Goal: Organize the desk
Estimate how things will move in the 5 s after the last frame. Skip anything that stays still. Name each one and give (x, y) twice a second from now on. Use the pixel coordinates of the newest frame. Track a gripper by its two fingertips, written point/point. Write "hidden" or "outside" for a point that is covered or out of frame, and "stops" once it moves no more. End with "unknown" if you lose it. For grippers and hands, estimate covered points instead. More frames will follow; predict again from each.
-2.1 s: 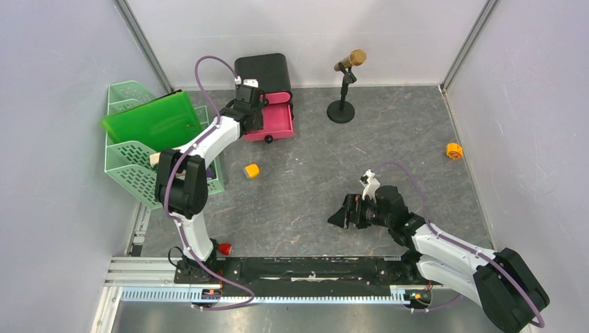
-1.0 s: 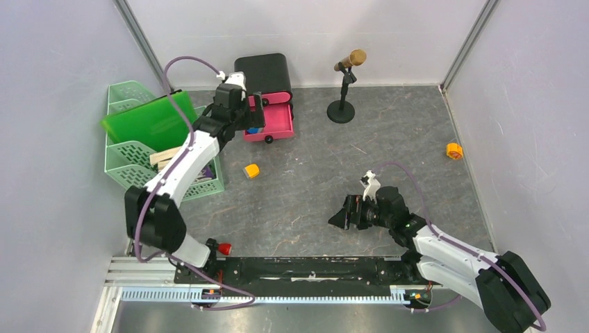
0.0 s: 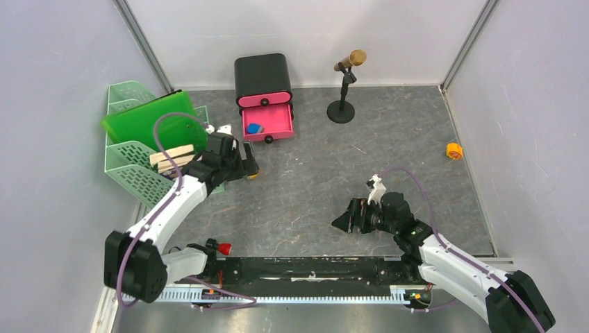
yellow block: (251, 171) (251, 171) (251, 171) (251, 171) (251, 171) (249, 168) hidden hidden hidden hidden (277, 125)
robot's left gripper: (233, 173)/(257, 168) (240, 172)/(263, 167) (240, 175)/(263, 171) (240, 175)/(260, 171) (242, 172)/(257, 170) (240, 170)/(257, 167) (237, 154)/(253, 151) (245, 141)/(261, 138) (262, 119)/(277, 116) (267, 123)/(282, 120) (261, 122)/(281, 118)

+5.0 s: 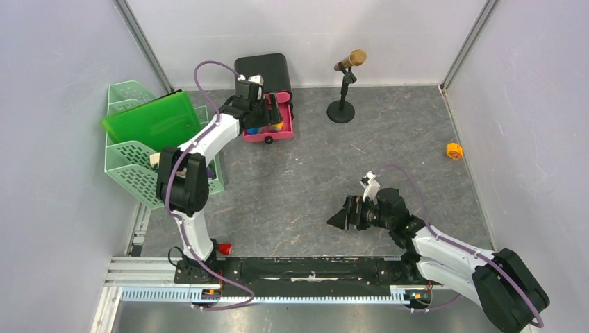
robot's left gripper: (261, 123)/(281, 119) (261, 116)/(283, 113) (245, 160)/(266, 155) (251, 170)/(266, 158) (255, 135)/(262, 124) (260, 125)/(257, 112) (263, 101)/(252, 86) (264, 102)/(252, 86) (266, 107)/(256, 89) (267, 118)/(259, 99) (267, 120)/(260, 102)
robot's right gripper: (328, 222)/(343, 220) (328, 223)/(343, 220) (331, 217)/(347, 213) (320, 223)/(336, 212) (282, 237)/(292, 215) (251, 234)/(259, 210) (232, 249)/(235, 223) (230, 251)/(232, 225) (233, 249)/(236, 225) (229, 249)/(233, 228) (220, 257)/(224, 236)

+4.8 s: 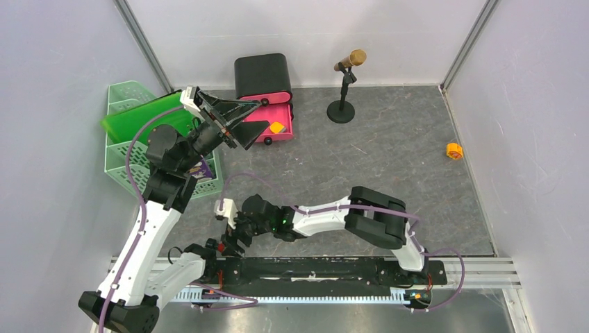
red and black stamp: (220, 247) (219, 247) (218, 240) (246, 219) (278, 204) (286, 200) (285, 187) (278, 160) (270, 133) (264, 115) (262, 119)
robot's left gripper: (267, 120)/(260, 102) (268, 120)/(261, 101) (269, 119)/(264, 100) (256, 136)/(258, 120) (236, 167)/(253, 156) (228, 183)/(249, 181) (228, 180)/(249, 180) (227, 181)/(249, 180) (224, 181)/(246, 180) (227, 183)/(249, 183) (225, 185)/(248, 184)
robot's right gripper: (222, 253)/(226, 232) (218, 251)/(224, 234) (221, 241)/(225, 232) (238, 228)/(243, 219) (282, 211)/(287, 204) (292, 210)/(298, 203) (286, 194)/(292, 189) (275, 163)/(282, 158) (267, 130)/(273, 125) (265, 120)/(271, 115) (264, 117)/(270, 112)

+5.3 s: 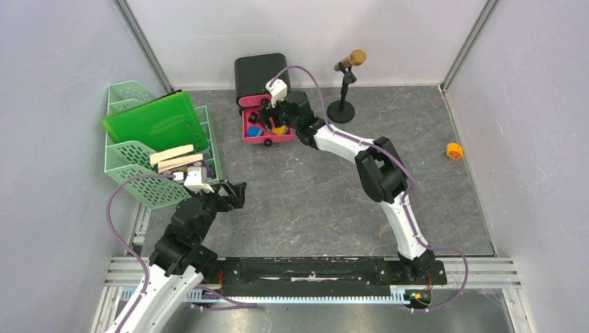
blue block: (254, 132) (254, 132) (254, 132) (254, 132) (254, 132) (254, 132) (254, 131) (253, 130) (252, 123) (252, 116) (252, 115)
pink drawer: (268, 125) (268, 125) (268, 125) (268, 125) (268, 125) (268, 125) (268, 125) (267, 124) (266, 118) (266, 113) (266, 111)
robot's right gripper: (260, 117)/(274, 106) (264, 115)/(284, 104) (275, 138)/(295, 131) (263, 157)/(283, 146) (266, 158)/(283, 148) (264, 150)/(277, 143) (269, 146)/(273, 144) (270, 146)/(272, 145) (268, 138)/(270, 137) (268, 125)/(271, 124) (267, 120)/(269, 119)

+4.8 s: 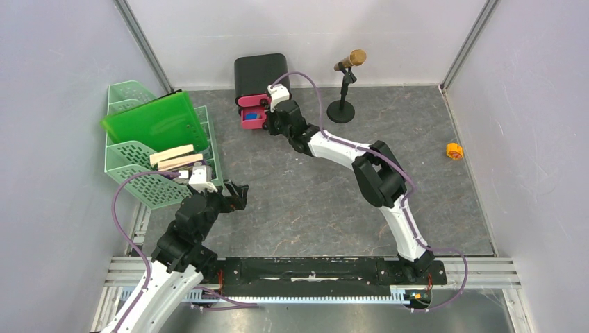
robot's left gripper: (223, 186)/(246, 185) (223, 186)/(246, 185) (223, 186)/(246, 185) (223, 186)/(246, 185) (222, 186)/(246, 185) (222, 186)/(246, 185) (223, 186)/(247, 185) (228, 188)/(252, 189) (232, 189)/(255, 192) (232, 184)/(257, 190) (228, 175)/(252, 178)
robot's right gripper: (267, 120)/(269, 119) (267, 119)/(269, 118) (274, 127)/(277, 126) (266, 131)/(273, 128) (266, 123)/(269, 122) (267, 118)/(270, 117) (283, 131)/(293, 128) (315, 164)/(336, 155) (337, 187)/(359, 178) (362, 172)/(385, 171) (378, 171)/(402, 172)

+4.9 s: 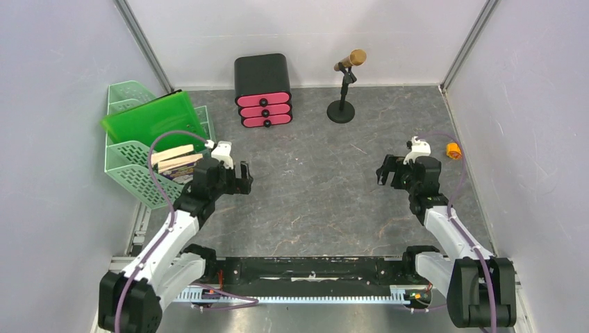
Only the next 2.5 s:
robot's left gripper: (228, 176)/(252, 178) (222, 162)/(245, 163) (218, 154)/(241, 156) (220, 152)/(243, 155) (217, 148)/(240, 150) (216, 148)/(239, 149)
robot's right gripper: (378, 171)/(401, 172) (383, 171)/(408, 173) (390, 176)/(416, 178) (396, 173)/(423, 175) (396, 162)/(422, 162) (393, 161)/(420, 159)

